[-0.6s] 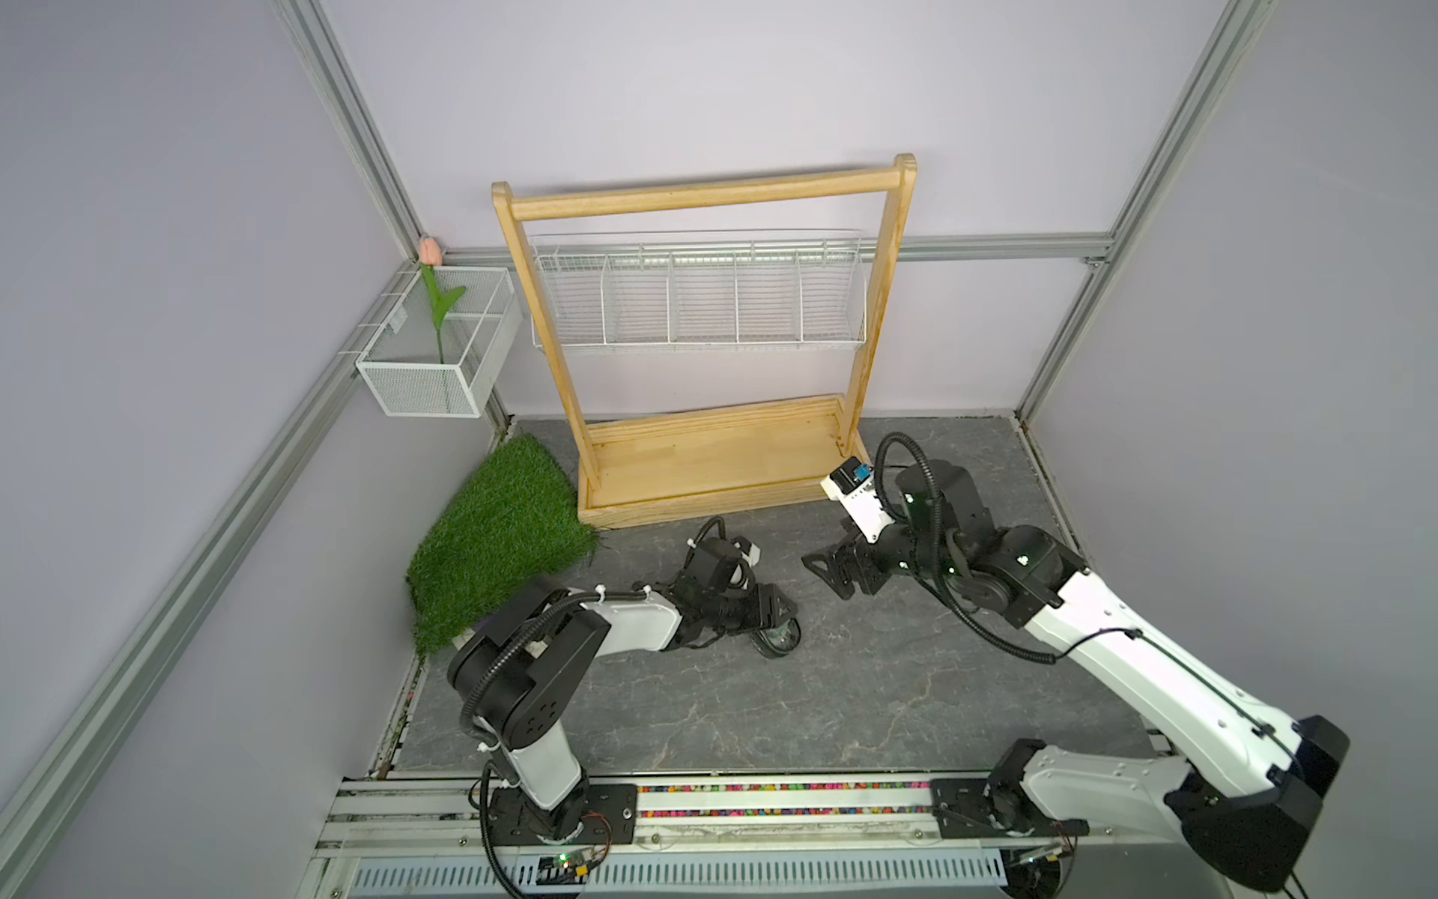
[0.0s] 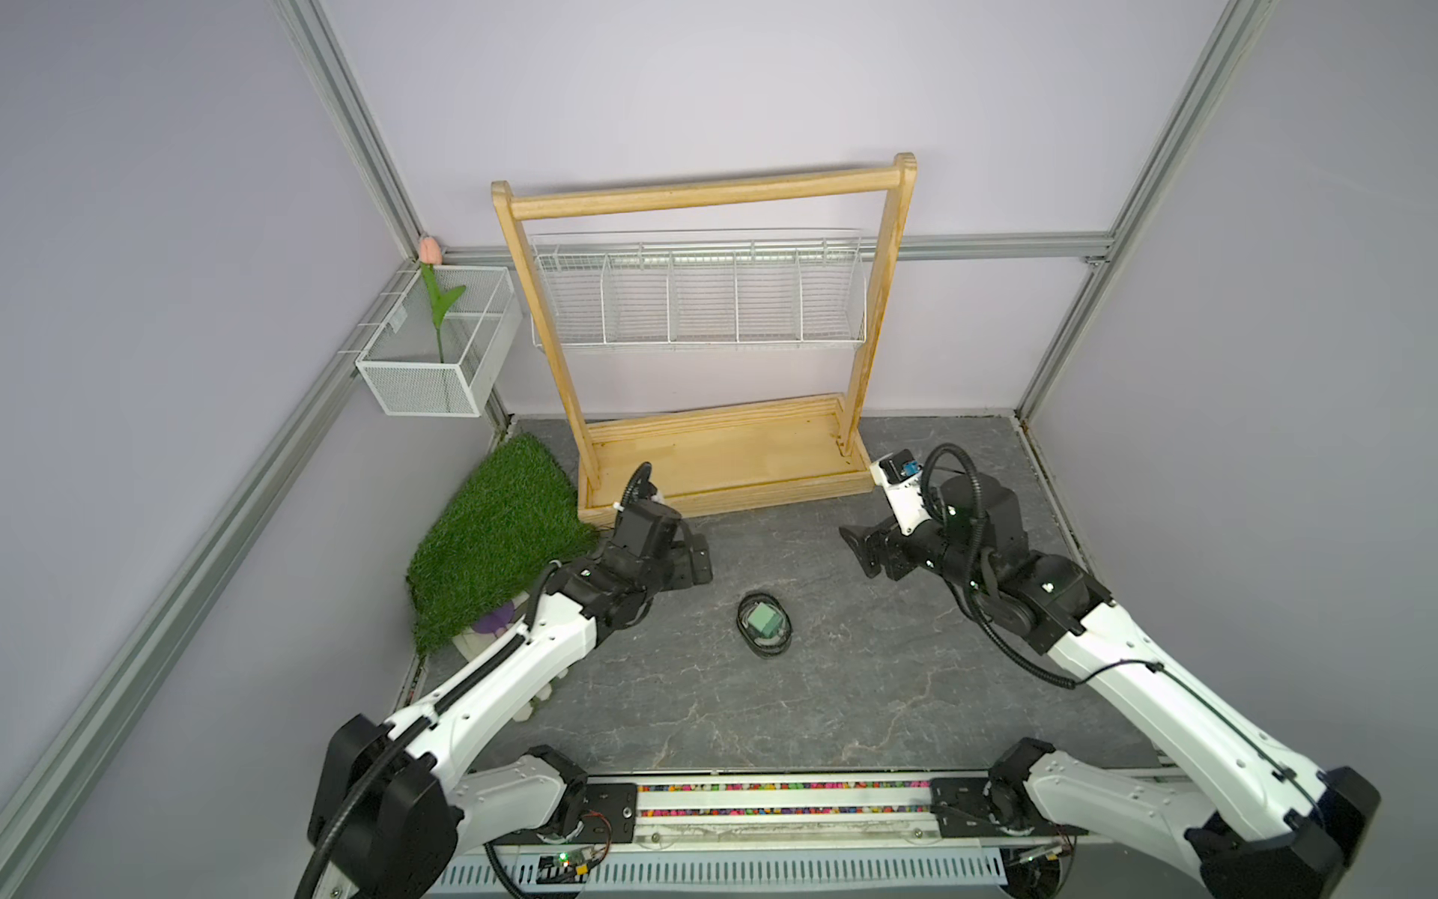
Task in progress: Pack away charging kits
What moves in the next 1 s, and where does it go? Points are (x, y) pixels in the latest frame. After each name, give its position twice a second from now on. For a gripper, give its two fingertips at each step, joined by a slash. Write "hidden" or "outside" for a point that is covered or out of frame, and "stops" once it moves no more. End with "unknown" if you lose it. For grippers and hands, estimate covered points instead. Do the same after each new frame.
robot's left gripper: (648, 559)/(705, 551) (546, 550)/(606, 537) (537, 540)/(594, 528)
robot's right gripper: (841, 529)/(885, 501) (955, 512)/(1008, 512) (931, 553)/(978, 553)

